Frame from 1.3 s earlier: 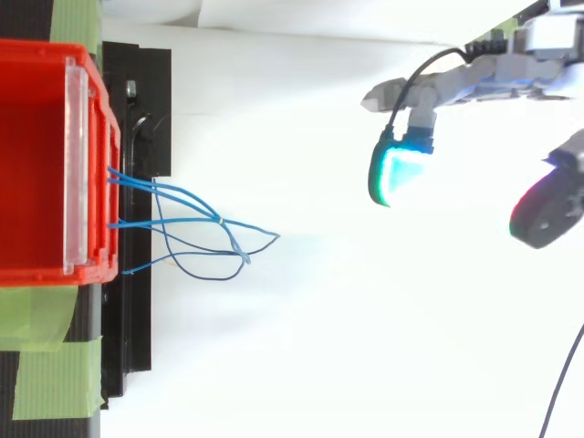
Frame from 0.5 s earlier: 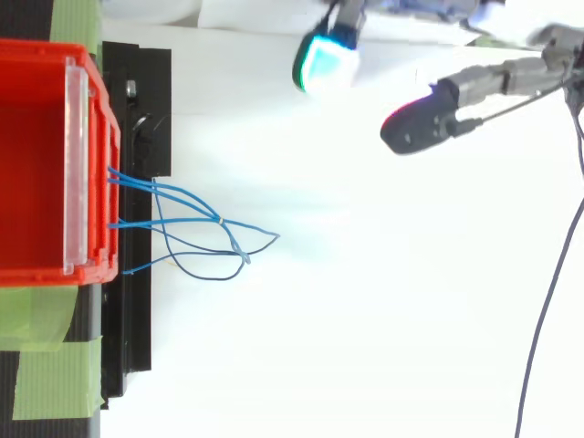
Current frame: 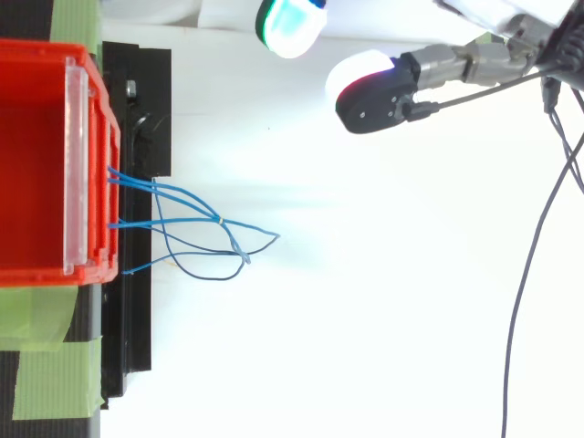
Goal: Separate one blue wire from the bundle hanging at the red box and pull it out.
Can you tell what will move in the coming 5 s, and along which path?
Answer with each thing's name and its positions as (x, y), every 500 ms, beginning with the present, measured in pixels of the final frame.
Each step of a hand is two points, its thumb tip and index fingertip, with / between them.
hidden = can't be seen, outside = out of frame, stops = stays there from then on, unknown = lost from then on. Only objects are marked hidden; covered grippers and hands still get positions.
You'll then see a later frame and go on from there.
blue wire bundle: (196, 224) (196, 224) (196, 224) (196, 224) (196, 224) (196, 224) (196, 224) (197, 225) (199, 226) (201, 224) (203, 214)
five-fingered robot hand: (332, 99)/(287, 55) (303, 159)/(253, 106) (274, 218)/(219, 158) (245, 277)/(184, 209) (237, 275)/(179, 211) (229, 274)/(173, 212) (222, 280)/(172, 219) (216, 290)/(172, 230) (213, 297)/(175, 241) (213, 290)/(181, 240) (215, 272)/(184, 227)

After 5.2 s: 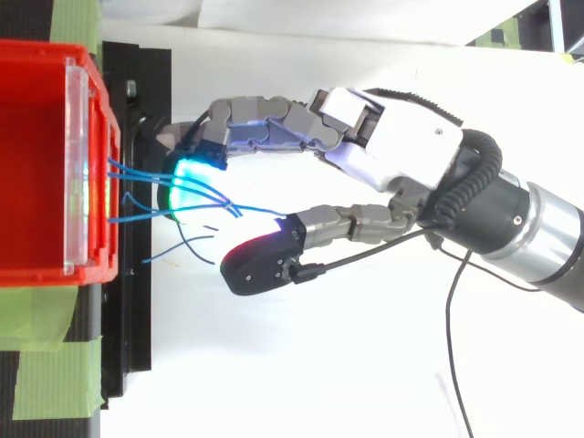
five-fingered robot hand: (215, 265)/(185, 222) (216, 253)/(185, 216) (216, 241)/(184, 211) (216, 229)/(183, 205) (217, 232)/(187, 211) (216, 234)/(186, 214) (214, 234)/(180, 213) (210, 236)/(179, 221) (207, 238)/(178, 229) (207, 242)/(177, 237) (210, 248)/(178, 245)

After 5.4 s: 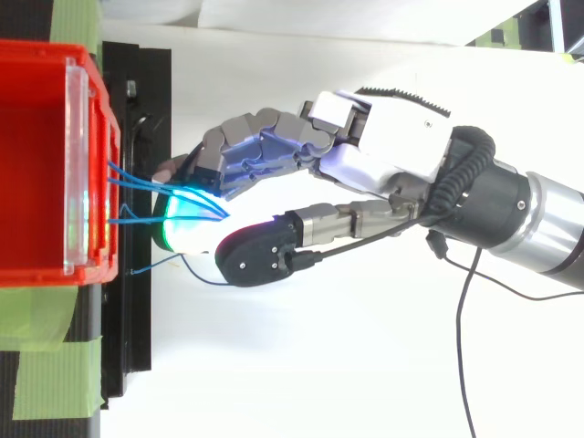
blue wire bundle: (203, 222) (208, 201) (217, 199) (213, 201) (219, 206) (224, 211) (224, 210) (229, 212) (238, 216) (246, 217) (254, 216)
five-fingered robot hand: (213, 252)/(179, 251) (216, 222)/(186, 224) (225, 204)/(192, 204) (221, 203)/(193, 209) (223, 212)/(196, 216) (224, 219)/(198, 222) (224, 224)/(198, 222) (225, 227)/(199, 224) (227, 229)/(200, 227) (234, 234)/(208, 233) (242, 239)/(218, 240)

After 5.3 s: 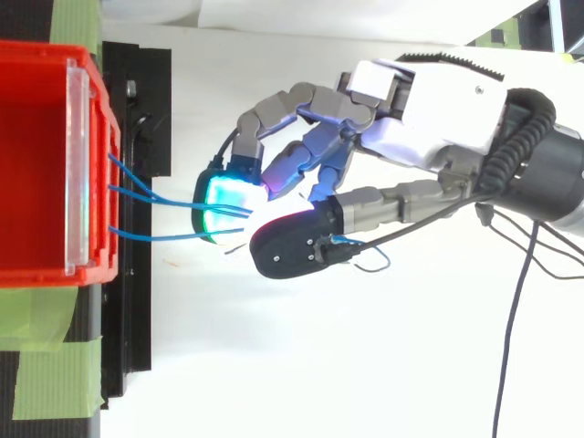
blue wire bundle: (258, 215) (265, 208) (270, 203) (268, 203) (266, 204) stops
five-fingered robot hand: (247, 242)/(224, 244) (272, 235)/(243, 233) (291, 231)/(259, 224) (290, 241)/(261, 225) (293, 256)/(264, 226) (292, 245)/(264, 227) (290, 234)/(264, 227) (289, 232)/(264, 229) (289, 231)/(264, 231) stops

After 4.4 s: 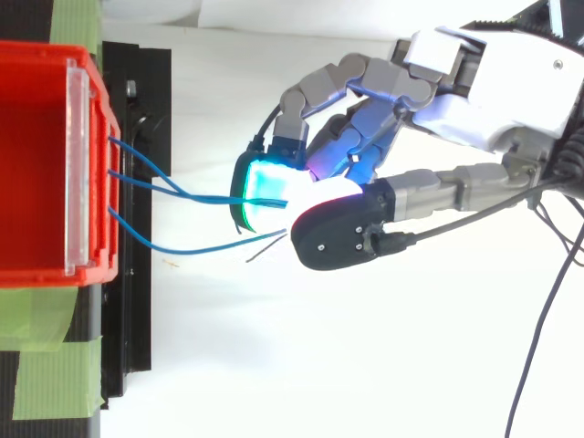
five-fingered robot hand: (288, 231)/(264, 233) (291, 234)/(264, 234) (294, 237)/(265, 235) (289, 233)/(265, 235) (289, 236)/(265, 236) (290, 241)/(266, 236) (293, 258)/(266, 236) (296, 267)/(266, 236) (293, 245)/(266, 236) (293, 235)/(268, 237) (295, 244)/(269, 238)

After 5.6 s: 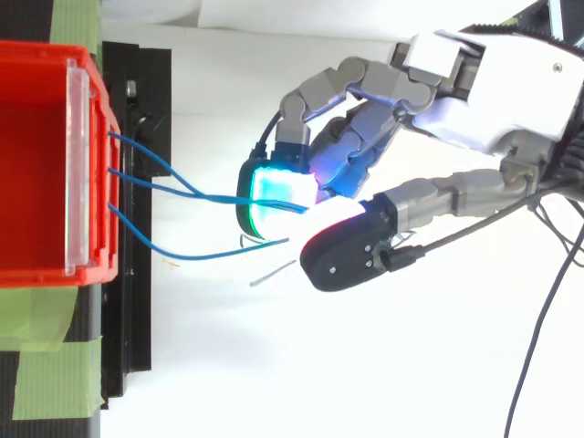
blue wire bundle: (270, 218) (269, 218) (270, 215) (264, 213) (258, 214) (257, 223) (258, 226) (270, 225) (262, 225) (254, 225) (258, 221)
five-fingered robot hand: (297, 255)/(270, 240) (296, 237)/(271, 240) (290, 235)/(272, 241) (292, 247)/(271, 241) (297, 268)/(269, 241) (300, 273)/(270, 241) (302, 258)/(272, 241) (295, 247)/(272, 239) (296, 256)/(272, 239) (298, 266)/(272, 239) (296, 249)/(272, 239)

